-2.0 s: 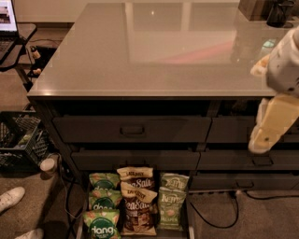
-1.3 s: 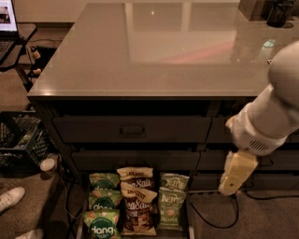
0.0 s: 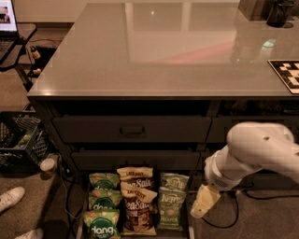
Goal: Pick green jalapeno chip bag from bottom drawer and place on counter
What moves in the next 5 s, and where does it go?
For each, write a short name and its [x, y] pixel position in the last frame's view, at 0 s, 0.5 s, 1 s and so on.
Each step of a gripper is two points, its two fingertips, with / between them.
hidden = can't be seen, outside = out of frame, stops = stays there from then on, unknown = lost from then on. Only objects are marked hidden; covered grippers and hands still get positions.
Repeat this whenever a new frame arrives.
robot gripper: [194, 215]/[206, 162] [189, 214]/[201, 164] [183, 214]/[197, 167] [180, 210]/[194, 167] [179, 208]/[192, 167] [178, 210]/[190, 170] [176, 215]/[188, 175] [174, 217]/[186, 179] [173, 216]/[185, 182] [173, 216]/[185, 184] [173, 215]/[185, 185]

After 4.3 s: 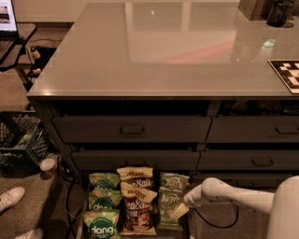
green jalapeno chip bag: [171, 209] [171, 209] [171, 209] [171, 209] [171, 209] [170, 209] [170, 209] [167, 216] [167, 222] [167, 221] [166, 216]
robot gripper: [173, 216]/[185, 184] [173, 215]/[185, 185] [172, 214]/[184, 185] [171, 213]/[183, 186] [171, 214]/[183, 186] [169, 216]/[181, 188] [169, 218]/[180, 190] [171, 212]/[176, 197] [171, 207]/[172, 202] [170, 206]/[171, 201] [170, 203]/[171, 198]

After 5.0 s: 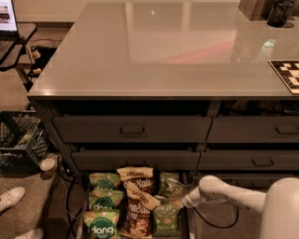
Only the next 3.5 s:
green jalapeno chip bag: [166, 216] [169, 204] [171, 203] [174, 202] [176, 202] [177, 203] [180, 207] [181, 209]
robot gripper: [170, 203]/[171, 198] [171, 197]/[173, 193] [173, 197]/[174, 193] [175, 196]/[176, 192] [177, 195]/[178, 191] [179, 197]/[181, 193] [184, 202]/[185, 197] [185, 204]/[186, 199]

